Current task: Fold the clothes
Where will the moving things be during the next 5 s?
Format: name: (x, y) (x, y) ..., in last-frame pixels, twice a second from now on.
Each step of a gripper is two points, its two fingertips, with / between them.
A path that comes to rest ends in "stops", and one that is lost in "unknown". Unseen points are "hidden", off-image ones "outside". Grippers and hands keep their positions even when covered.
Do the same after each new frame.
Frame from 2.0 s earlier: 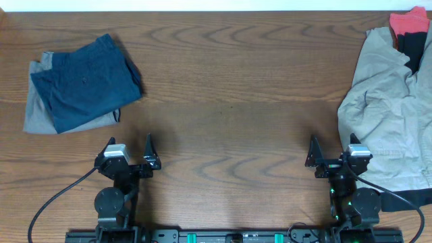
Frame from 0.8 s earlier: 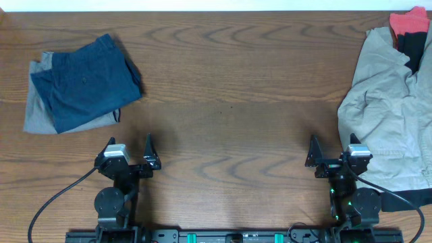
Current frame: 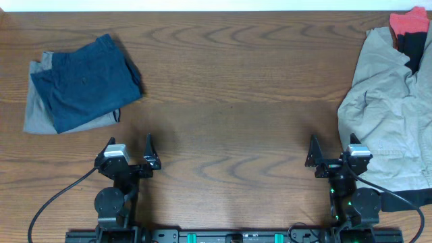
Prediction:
robot's left gripper: (115, 139)/(149, 136) (115, 139)/(149, 136) (115, 139)/(149, 136) (118, 140)/(151, 136) (115, 129)/(150, 124) stops
robot's right gripper: (313, 135)/(350, 135) (313, 135)/(350, 135) (313, 135)/(350, 135) (313, 135)/(350, 134) (322, 114)/(360, 118) (343, 74)/(373, 83) (358, 81)/(381, 93) (364, 84)/(364, 84) (322, 27)/(322, 27) (322, 92)/(327, 94) (335, 111)/(338, 112)

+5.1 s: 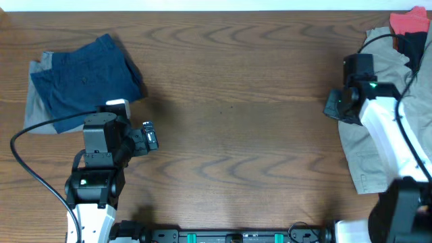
khaki shorts: (395, 116) (395, 116) (395, 116) (395, 116) (392, 112) (386, 105) (314, 101) (240, 115) (276, 116) (317, 118) (324, 118)
robot's right gripper: (339, 111)/(342, 112) (340, 124)/(348, 126) (324, 116)/(357, 123) (333, 117)/(359, 122) (348, 125)/(348, 125) (357, 71)/(357, 71) (258, 65)/(258, 65) (245, 87)/(245, 87) (276, 65)/(276, 65) (408, 125)/(410, 128) (348, 84)/(363, 88)

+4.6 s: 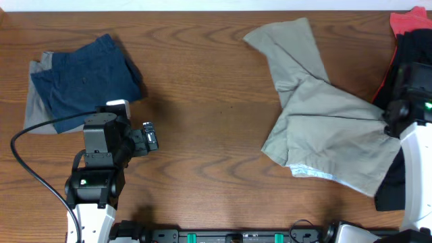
khaki shorts: (325, 118) (324, 118) (323, 118) (323, 118) (323, 118) (325, 115) (330, 112) (333, 111) (333, 111) (333, 111) (283, 113)
robot's right gripper: (414, 127)/(421, 135) (326, 91)/(343, 92) (301, 120)/(318, 112) (307, 105)/(317, 102) (295, 130)/(313, 117) (314, 97)/(314, 97) outside (358, 93)/(368, 99) (288, 130)/(309, 130) (293, 141)/(293, 141) (226, 102)/(226, 102)

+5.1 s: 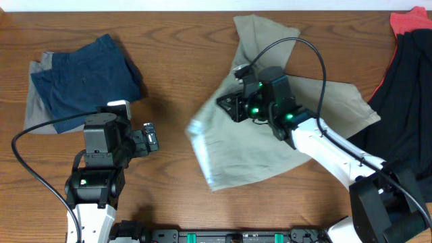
khaki shorts: (270, 113) (262, 114) (256, 115) (256, 115) (256, 115) (256, 115) (253, 112) (238, 111) (231, 115) (231, 112) (227, 93)
robot's left gripper: (118, 130)/(153, 126) (123, 140)/(154, 129) (169, 175)/(194, 158) (201, 199)/(223, 174) (209, 208)/(226, 180) (216, 199)/(226, 182) (200, 180)/(201, 179) (163, 163)/(163, 163) (153, 167)/(153, 167) (152, 163)/(153, 162) (141, 99)/(142, 99)
robot's right gripper: (215, 102)/(220, 100) (251, 133)/(280, 135) (301, 128)/(333, 140) (304, 129)/(335, 141) (304, 129)/(335, 141) (304, 130)/(335, 142) (304, 132)/(336, 144) (306, 142)/(336, 158) (302, 156)/(329, 175) (312, 151)/(312, 151) (327, 92)/(327, 92)

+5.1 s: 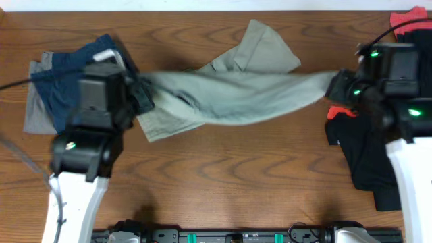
khaki shorts: (226, 88) (219, 70) (236, 53) (259, 33) (267, 34) (247, 68) (236, 98) (264, 117) stops
robot's left gripper: (135, 82)/(136, 82) (102, 40)/(103, 39) outside outside outside (155, 95)/(156, 95) (149, 160)/(150, 160) (142, 168)/(143, 168) (158, 153)/(174, 145) (172, 138)/(189, 128) (188, 124)/(193, 121)
robot's right gripper: (335, 79)/(335, 79) (426, 33)/(426, 33) (418, 4)/(418, 4) outside outside (375, 85)/(375, 85) (373, 123)/(373, 123) (390, 124)/(390, 124) (387, 122)/(387, 122) stops

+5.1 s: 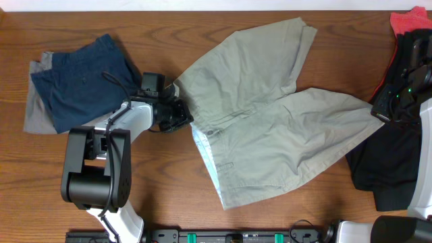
khaki shorts: (266, 115) (245, 97) (235, 89) (233, 88) (233, 88) (233, 88) (233, 90) (235, 99) (238, 105) (236, 101) (231, 100)
robot's left gripper: (191, 118)/(192, 118) (167, 67)/(168, 66) (154, 118)/(175, 106) (169, 153)/(189, 140) (171, 159)/(187, 141) (181, 157)/(191, 143) (181, 159)/(182, 159) (166, 156)/(167, 155) (156, 160)/(157, 160) (143, 123)/(144, 123) (137, 110)/(140, 106)
robot's right gripper: (387, 119)/(387, 119) (360, 115)/(360, 115) (326, 124)/(326, 124) (326, 121)/(326, 121) (328, 121)/(328, 121) (328, 121)/(328, 121) (330, 121)/(330, 121) (366, 113)/(366, 113) (374, 72)/(374, 72) (327, 26)/(327, 26) (286, 25)/(291, 25)

